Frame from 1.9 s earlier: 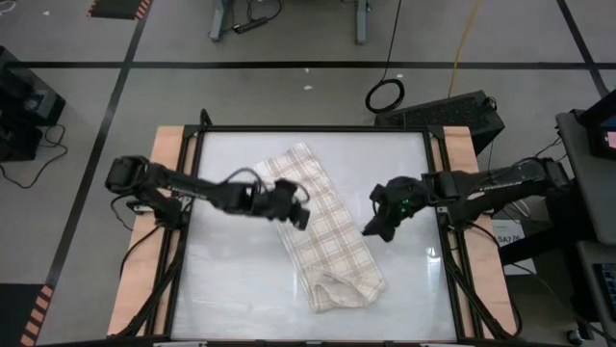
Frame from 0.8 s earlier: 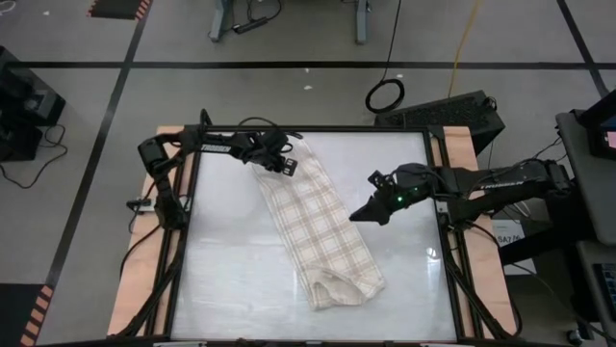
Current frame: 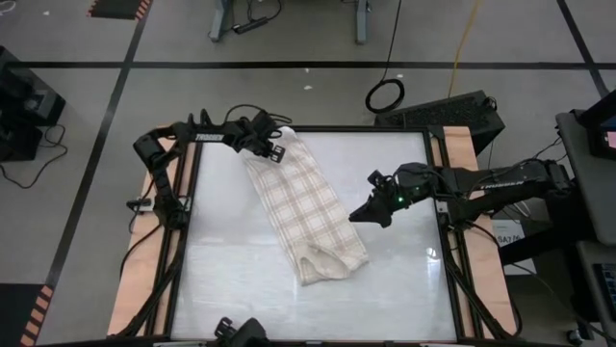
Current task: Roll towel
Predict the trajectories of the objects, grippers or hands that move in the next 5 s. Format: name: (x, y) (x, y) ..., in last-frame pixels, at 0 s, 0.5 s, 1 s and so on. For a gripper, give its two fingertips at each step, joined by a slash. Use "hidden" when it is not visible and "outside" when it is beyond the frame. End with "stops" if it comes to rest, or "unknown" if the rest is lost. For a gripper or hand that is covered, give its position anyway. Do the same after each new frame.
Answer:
robot's left gripper: (266, 154)/(266, 154) (278, 154)/(278, 154) (289, 207)/(291, 209) (305, 257)/(306, 265) (313, 256)/(313, 265) (315, 264)/(314, 267) (312, 258)/(310, 271) (314, 259)/(313, 266) (315, 258)/(315, 259) (304, 241)/(304, 242) (304, 240)/(304, 240)
robot's right gripper: (349, 219)/(350, 217) (366, 249)/(363, 242) (366, 248)/(364, 239) (355, 238)/(355, 232) (355, 239)/(355, 232) (356, 239)/(355, 233) (357, 241)/(356, 234) (357, 241)/(356, 234) (358, 241)/(357, 234) (373, 260)/(368, 249) (355, 256)/(352, 240)

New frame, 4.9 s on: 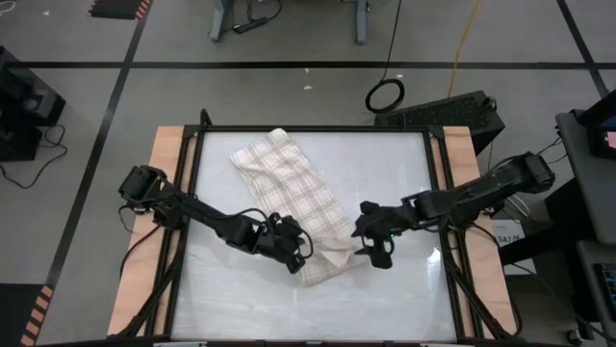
robot's left gripper: (304, 240)/(304, 240) (304, 240)/(304, 240) (304, 240)/(304, 240) (297, 251)/(298, 253) (283, 239)/(288, 251) (290, 235)/(293, 249) (298, 235)/(298, 251) (301, 237)/(300, 252) (300, 244)/(298, 253) (298, 248)/(298, 249) (297, 255)/(297, 256)
robot's right gripper: (355, 254)/(352, 238) (352, 255)/(350, 241) (349, 256)/(347, 247) (351, 252)/(351, 252) (350, 249)/(350, 249) (349, 248)/(349, 248) (350, 250)/(350, 250) (350, 251)/(350, 251) (349, 251)/(349, 251) (350, 251)/(350, 251) (357, 249)/(357, 249)

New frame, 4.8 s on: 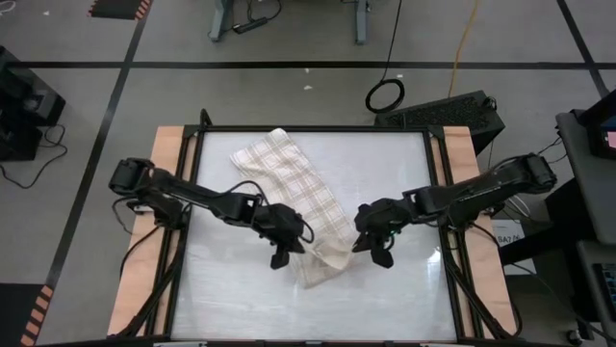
beige plaid towel: (302, 209) (302, 209) (302, 209) (303, 214) (304, 221) (305, 229) (307, 231) (307, 231) stops
robot's left gripper: (304, 251)/(304, 251) (298, 256)/(298, 256) (303, 280)/(303, 281) (299, 298)/(299, 299) (307, 307)/(308, 307) (313, 320)/(313, 321) (309, 321)/(309, 322) (312, 323)/(312, 323) (322, 332)/(322, 332) (319, 327)/(319, 327) (316, 315)/(316, 316)
robot's right gripper: (352, 250)/(352, 250) (369, 249)/(369, 249) (371, 254)/(371, 254) (368, 269)/(368, 269) (374, 276)/(374, 276) (378, 289)/(378, 289) (379, 289)/(379, 289) (381, 289)/(381, 289) (387, 297)/(387, 297) (386, 293)/(386, 293) (386, 291)/(386, 291)

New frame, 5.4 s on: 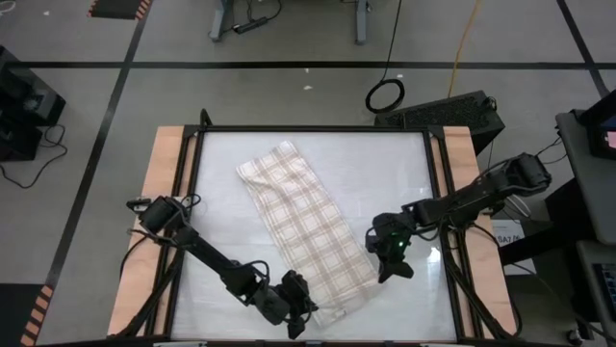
robot's left gripper: (314, 311)/(314, 312) (314, 309)/(314, 310) (315, 301)/(316, 307) (309, 302)/(314, 313) (311, 318)/(311, 329) (320, 304)/(318, 323) (327, 307)/(325, 325) (329, 307)/(329, 325) stops
robot's right gripper: (382, 282)/(382, 282) (375, 274)/(375, 274) (379, 273)/(378, 267) (390, 286)/(380, 272) (387, 293)/(376, 280) (386, 297)/(375, 282) (379, 297)/(369, 283) (371, 293)/(368, 287) (370, 292)/(370, 291) (365, 285)/(365, 285) (362, 278)/(362, 278)

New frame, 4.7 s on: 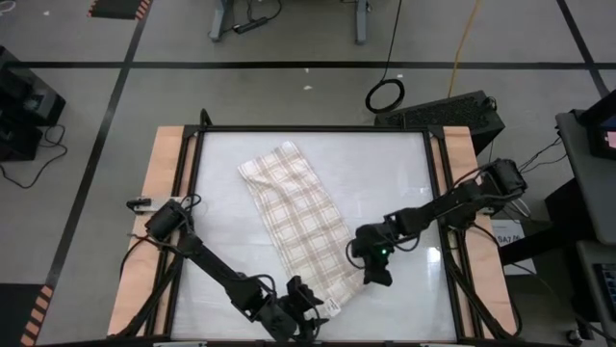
robot's left gripper: (324, 303)/(328, 320) (319, 296)/(324, 313) (313, 299)/(318, 311) (312, 306)/(312, 307) (314, 299)/(314, 301) (314, 299)/(315, 300) (315, 296)/(316, 298) (315, 296)/(316, 298) (315, 295)/(317, 299) (302, 289)/(307, 301) (309, 293)/(312, 308)
robot's right gripper: (364, 283)/(364, 283) (360, 276)/(360, 276) (358, 273)/(358, 272) (360, 277)/(360, 276) (363, 277)/(362, 270) (369, 263)/(363, 246) (379, 282)/(370, 265) (373, 284)/(363, 265) stops

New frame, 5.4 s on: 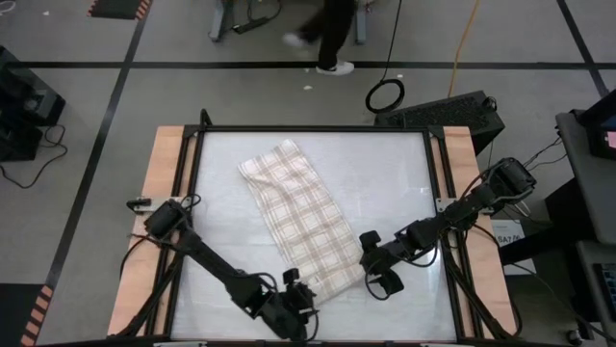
beige plaid towel: (304, 223) (304, 223) (304, 223) (306, 225) (309, 230) (313, 234) (314, 236) (313, 234) stops
robot's left gripper: (316, 297)/(318, 312) (315, 293)/(318, 311) (311, 292)/(315, 307) (313, 303)/(314, 304) (313, 307)/(313, 309) (316, 322)/(317, 323) (307, 308)/(312, 316) (321, 298)/(323, 314) (318, 297)/(323, 314) (322, 298)/(323, 299) (328, 302)/(328, 302)
robot's right gripper: (369, 282)/(361, 264) (370, 283)/(361, 265) (370, 283)/(361, 265) (368, 280)/(363, 268) (371, 282)/(370, 282) (376, 292)/(376, 291) (379, 291)/(379, 291) (373, 285)/(373, 285) (366, 280)/(366, 280) (366, 281)/(366, 279) (376, 270)/(371, 256)

